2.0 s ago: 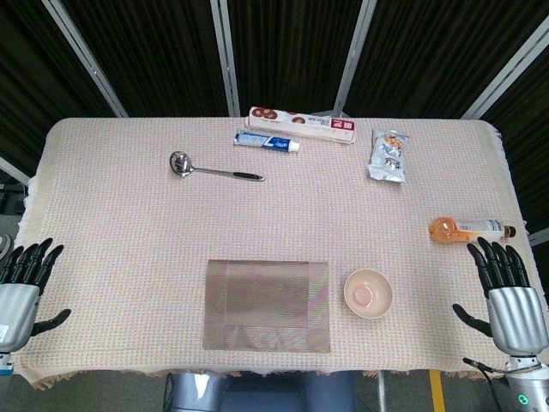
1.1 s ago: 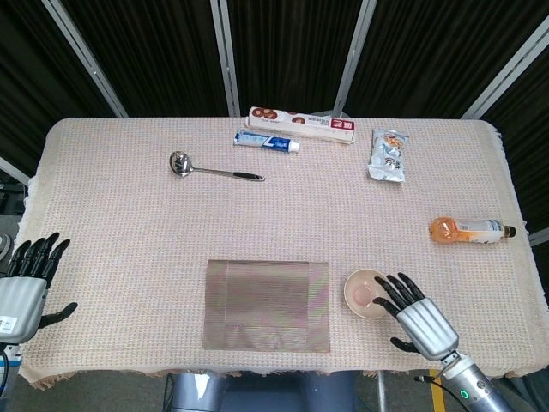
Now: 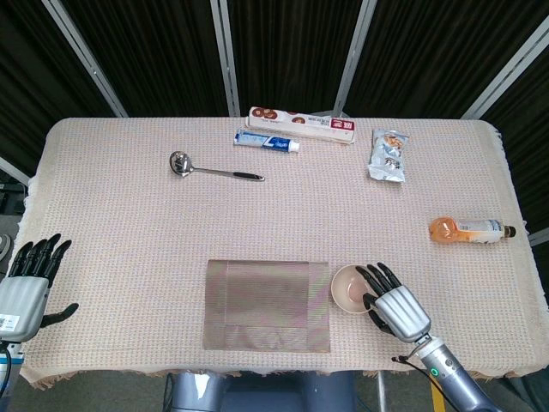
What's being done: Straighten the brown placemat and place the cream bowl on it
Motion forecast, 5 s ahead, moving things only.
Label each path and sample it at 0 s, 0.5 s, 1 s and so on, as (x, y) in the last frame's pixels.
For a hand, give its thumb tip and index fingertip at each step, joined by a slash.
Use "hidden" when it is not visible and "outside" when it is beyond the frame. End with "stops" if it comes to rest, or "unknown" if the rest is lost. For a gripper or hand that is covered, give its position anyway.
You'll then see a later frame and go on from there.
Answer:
cream bowl: (355, 289) (366, 241) (375, 202) (378, 207) (385, 216) stops
left robot hand: (77, 306)/(70, 241) (75, 304)/(67, 239) (73, 301)/(64, 238) (71, 301)/(61, 237) (92, 308)/(90, 250) (150, 332)/(171, 301) (184, 345)/(202, 328) (192, 346)/(207, 334) (198, 345)/(210, 333) (202, 344)/(214, 334) (205, 344)/(218, 334)
right robot hand: (371, 312)/(367, 304) (383, 266)/(381, 257) (387, 224)/(387, 214) (388, 227)/(388, 208) (405, 254)/(406, 196) (438, 294)/(449, 232) (447, 304)/(459, 242) stops

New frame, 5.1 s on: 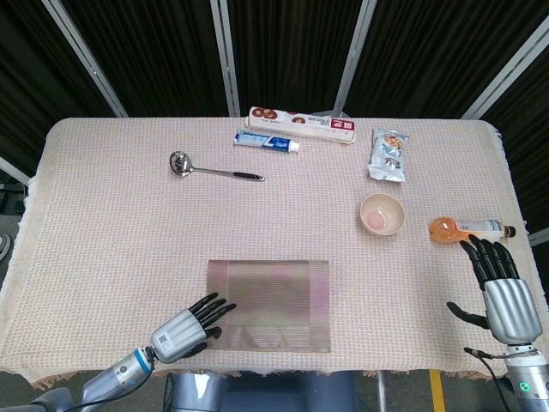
brown placemat: (268, 306) (269, 305) (271, 304) (272, 304) (270, 304) (267, 298) (265, 279) (260, 266) (253, 263) stops
left robot hand: (206, 344)/(219, 334) (211, 344)/(223, 334) (217, 342)/(228, 334) (223, 337)/(229, 333) (228, 316)/(235, 310) (232, 255)/(238, 246) (206, 209)/(210, 202) (176, 211)/(178, 186) (154, 228)/(152, 172) (98, 264)/(88, 201) (90, 274)/(81, 211)
right robot hand: (448, 304)/(461, 242) (447, 304)/(460, 242) (447, 305)/(459, 243) (447, 304)/(459, 242) (447, 303)/(459, 241) (451, 297)/(464, 236) (454, 294)/(467, 233) (444, 298)/(451, 238) (427, 306)/(424, 247) (371, 325)/(336, 279) (338, 345)/(297, 307)

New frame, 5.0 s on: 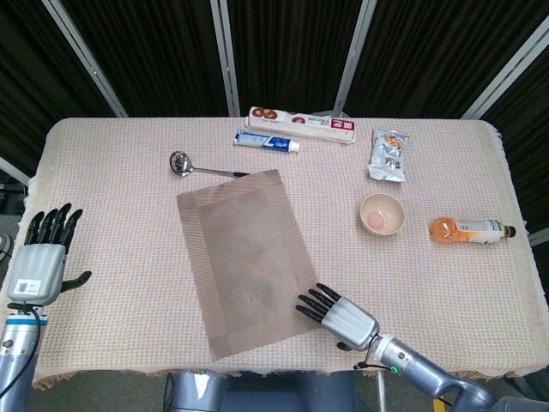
brown placemat: (253, 263) (253, 263) (253, 263) (251, 261) (250, 258) (249, 256) (248, 255) (246, 254) (262, 274) (296, 284) (313, 268)
left robot hand: (90, 274)/(81, 211) (96, 275)/(90, 213) (97, 275)/(89, 212) (96, 275)/(88, 212) (95, 275)/(88, 212) (95, 275)/(88, 212) (96, 276)/(90, 213) (98, 278)/(91, 215) stops
right robot hand: (338, 345)/(297, 307) (333, 334)/(293, 297) (328, 328)/(289, 290) (316, 326)/(280, 288) (318, 320)/(284, 288) (320, 314)/(289, 287) (323, 310)/(294, 284) (314, 307)/(294, 288) (324, 319)/(315, 311) (362, 312)/(356, 304) (365, 270)/(358, 263)

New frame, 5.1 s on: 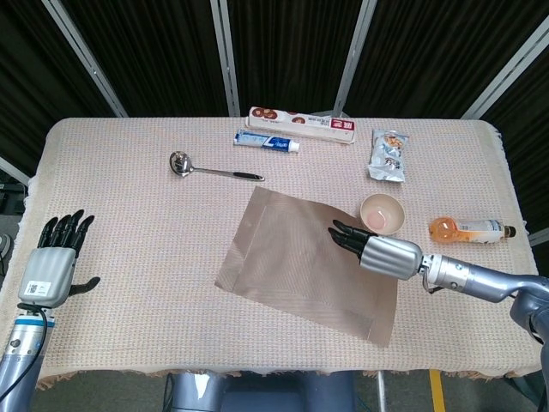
brown placemat: (315, 264) (314, 259) (314, 259) (314, 259) (314, 259) (314, 259) (312, 260) (303, 265) (264, 282) (249, 290) (249, 290)
left robot hand: (99, 279)/(93, 216) (107, 278)/(109, 218) (155, 278)/(171, 233) (202, 286)/(225, 254) (222, 289)/(247, 261) (227, 287)/(251, 263) (230, 287)/(246, 272) (224, 296)/(232, 288) (187, 327)/(193, 319) (168, 336)/(180, 317) (149, 324)/(174, 267)
right robot hand: (364, 260)/(357, 253) (396, 240)/(379, 210) (431, 264)/(430, 209) (440, 288)/(454, 227) (441, 291)/(456, 230) (440, 291)/(456, 230) (440, 292)/(456, 230) (439, 294)/(455, 231) (437, 295)/(454, 233) (436, 296)/(452, 233) (426, 289)/(435, 228)

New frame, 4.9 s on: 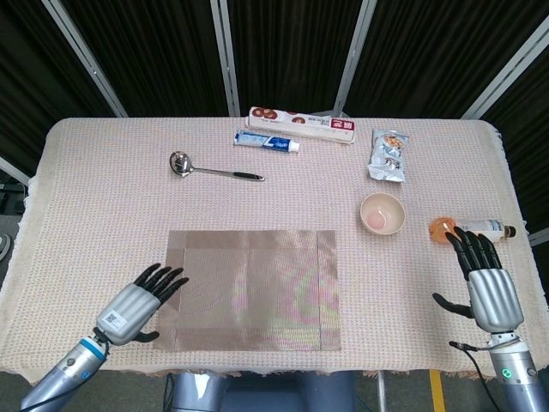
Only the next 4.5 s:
cream bowl: (383, 215) (383, 215) (383, 214) (383, 214) (382, 207) (371, 208) (310, 234) (263, 264) (255, 278) (261, 291)
left robot hand: (158, 334)/(188, 279) (116, 282)/(117, 220) (109, 277)/(107, 213) (105, 276)/(102, 212) (105, 277)/(101, 212) (106, 278)/(103, 214) (106, 277)/(103, 213) (105, 277)/(101, 213) (105, 278)/(101, 214) (104, 282)/(100, 217)
right robot hand: (434, 295)/(447, 233) (394, 263)/(389, 204) (382, 247)/(376, 204) (387, 239)/(384, 215) (388, 230)/(388, 220) (377, 230)/(376, 220) (327, 254)/(321, 245) (282, 277)/(273, 270) (271, 291)/(263, 284) (298, 296)/(267, 270)

